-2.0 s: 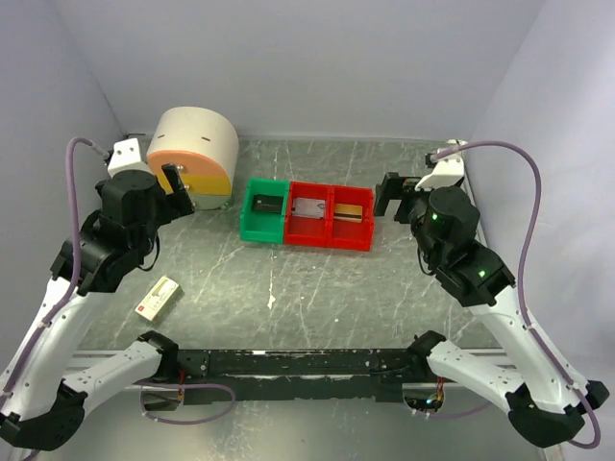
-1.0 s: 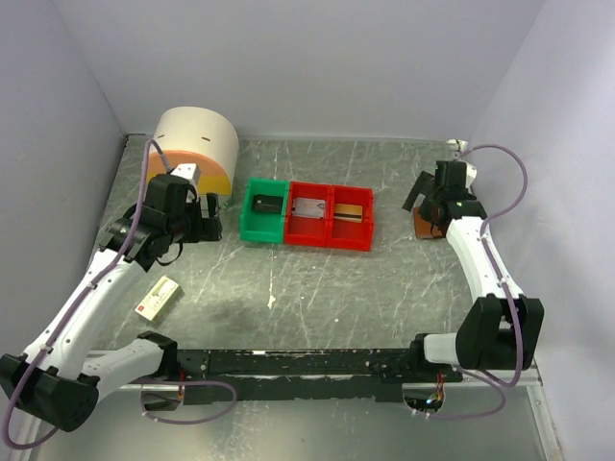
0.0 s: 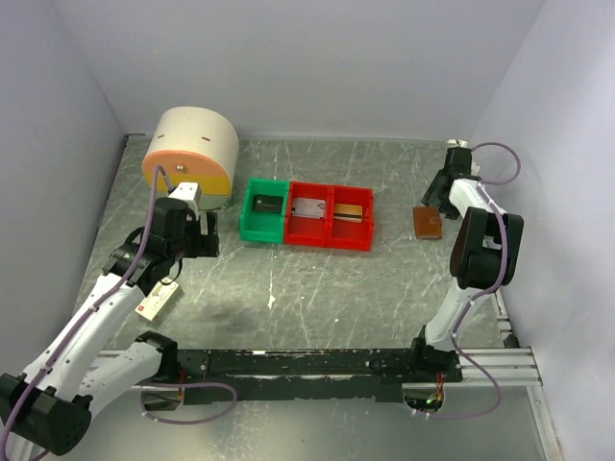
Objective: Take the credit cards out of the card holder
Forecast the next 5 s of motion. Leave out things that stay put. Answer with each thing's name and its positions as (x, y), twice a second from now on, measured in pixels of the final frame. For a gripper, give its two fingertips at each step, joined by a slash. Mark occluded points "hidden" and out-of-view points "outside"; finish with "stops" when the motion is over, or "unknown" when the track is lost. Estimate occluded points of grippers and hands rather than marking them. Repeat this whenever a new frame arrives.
brown leather card holder: (428, 223) (425, 223) (414, 233) (410, 236) (411, 237) (401, 250) (361, 283) (341, 297) (337, 294) (324, 295) (318, 295)
robot's left gripper: (185, 237)/(218, 239) (188, 234)/(221, 237) (188, 234)/(221, 237) (188, 234)/(221, 237) (188, 234)/(221, 237) (190, 235)/(222, 238) (187, 234)/(220, 237) (145, 238)/(180, 227) (133, 241)/(168, 227) (130, 242)/(164, 226) (149, 234)/(183, 224)
robot's right gripper: (430, 207)/(446, 216) (428, 214)/(435, 218) (417, 225)/(431, 233) (411, 235)/(422, 241) (422, 228)/(426, 231) (418, 248)/(422, 250) (368, 274)/(372, 275) (324, 287)/(330, 286) (326, 283)/(330, 282) (309, 288)/(317, 284) (292, 275)/(314, 272)

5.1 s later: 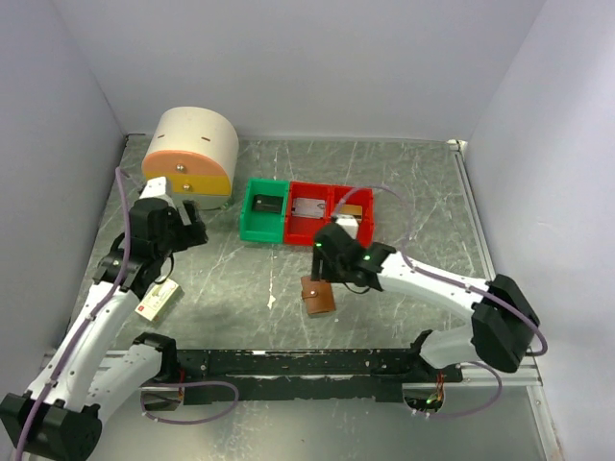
robot's left gripper: (172, 233)/(204, 226) (260, 268)/(283, 274) (298, 287)/(317, 298) (300, 288)/(316, 298) (303, 286)/(318, 295) (311, 288)/(316, 291) (311, 287)/(314, 288) (306, 286)/(307, 286) (303, 284)/(305, 284) (287, 284)/(313, 292) (294, 287)/(317, 294)
robot's right gripper: (313, 273)/(334, 274) (319, 289)/(335, 294) (324, 291)/(334, 296) (325, 292)/(332, 296) (324, 292)/(331, 297) (323, 291)/(331, 297) (323, 291)/(331, 297) (319, 289)/(330, 293) (320, 291)/(332, 294) (325, 285)/(334, 289) (344, 284)/(354, 290)

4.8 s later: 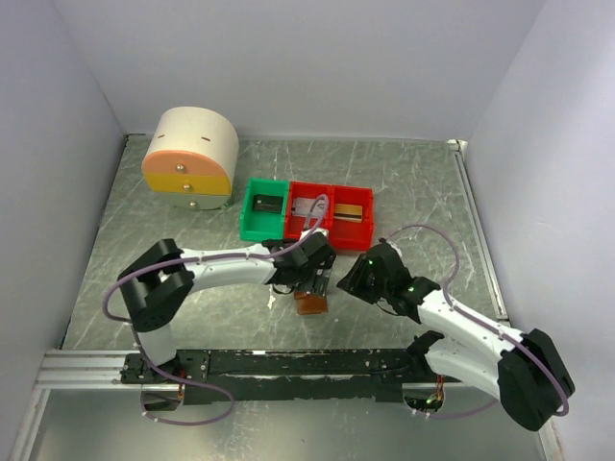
robot's left gripper: (293, 283)/(321, 292) (295, 287)/(309, 291) (291, 288)/(301, 291) (283, 295)/(292, 297) (291, 295)/(291, 295) (290, 283)/(290, 283) (303, 279)/(303, 279) (300, 282)/(300, 282) (269, 292)/(269, 292) (264, 297)/(264, 297) (264, 296)/(264, 296)
robot's right gripper: (339, 284)/(349, 290) (346, 290)/(357, 296) (345, 292)/(357, 298) (344, 293)/(356, 299) (341, 292)/(354, 299) (313, 290)/(325, 295) (312, 285)/(321, 289) (331, 283)/(343, 289) (315, 283)/(325, 286) (302, 290)/(312, 293) (282, 292)/(293, 294)

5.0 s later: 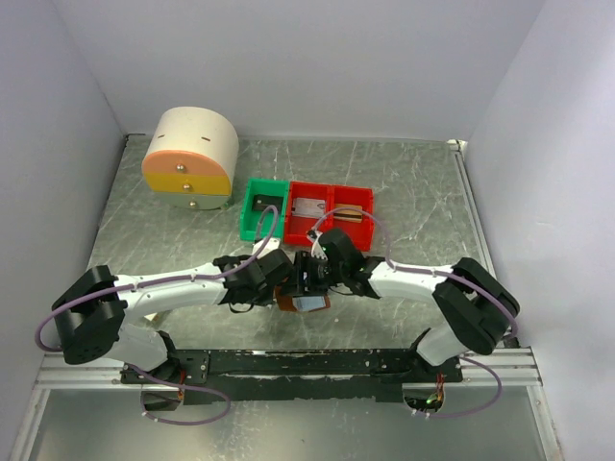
brown leather card holder: (303, 294) (295, 295) stops
robot's left gripper: (264, 296)/(264, 296) (257, 298)/(257, 298) (255, 295)/(255, 295) (254, 294)/(254, 294) (257, 272)/(278, 272) (272, 288)/(275, 288) (268, 297)/(270, 297) stops
robot's right gripper: (280, 292)/(292, 294) (277, 297)/(289, 301) (277, 295)/(288, 299) (281, 297)/(286, 299) (280, 296)/(284, 297) (284, 296)/(288, 298) (297, 276)/(306, 279) (303, 286)/(312, 288) (302, 292)/(312, 293) (292, 291)/(300, 294) (281, 292)/(288, 295)

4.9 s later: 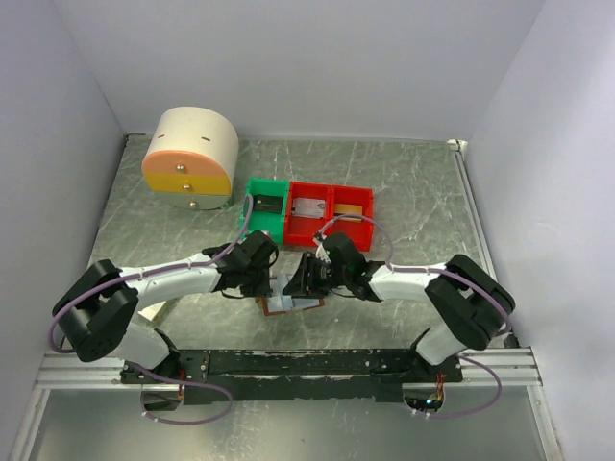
robot's right gripper: (283, 292)/(291, 294) (269, 292)/(279, 296) (271, 289)/(280, 292) (299, 283)/(312, 286) (299, 289)/(310, 292) (299, 288)/(310, 290) (299, 291)/(308, 293) (300, 291)/(308, 293) (298, 287)/(308, 289) (292, 292)/(301, 294) (284, 287)/(292, 289)

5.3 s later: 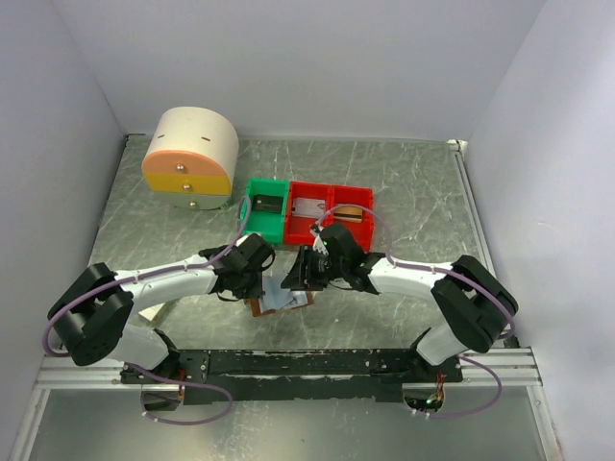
robot's left gripper: (258, 296)/(261, 295) (258, 296)/(261, 295) (258, 296)/(261, 295) (258, 296)/(261, 295) (258, 296)/(261, 296) (259, 296)/(261, 296) (256, 294)/(261, 294) (238, 297)/(256, 296) (250, 300)/(254, 299) stops

